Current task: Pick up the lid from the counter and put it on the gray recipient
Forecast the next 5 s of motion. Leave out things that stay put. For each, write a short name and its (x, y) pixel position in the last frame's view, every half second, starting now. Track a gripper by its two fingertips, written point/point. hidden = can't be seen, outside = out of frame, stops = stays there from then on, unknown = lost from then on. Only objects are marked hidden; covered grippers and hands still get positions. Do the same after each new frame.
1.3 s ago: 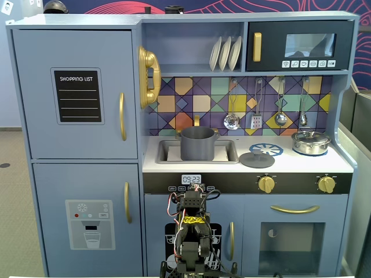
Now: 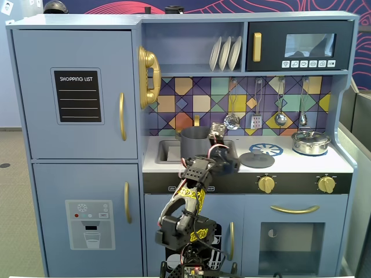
round gray lid: (257, 159) (257, 159) (257, 159) (257, 159) (257, 159) (256, 158) (242, 136) (215, 120) (202, 121) (200, 126) (199, 130)
black robot gripper: (234, 162)/(227, 160) (254, 157)/(244, 156) (261, 156)/(250, 155) (261, 155)/(252, 154) (261, 155)/(254, 154) (259, 153)/(253, 152) (245, 131)/(238, 131) (218, 115)/(212, 115) (205, 117)/(199, 117) (203, 121)/(197, 121) (202, 124)/(195, 124)

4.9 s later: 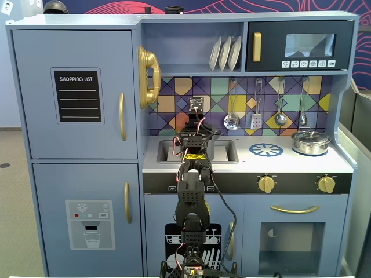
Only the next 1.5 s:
black robot gripper: (202, 124)/(195, 124) (204, 126)/(194, 126) (203, 130)/(191, 130) (197, 149)/(188, 149)

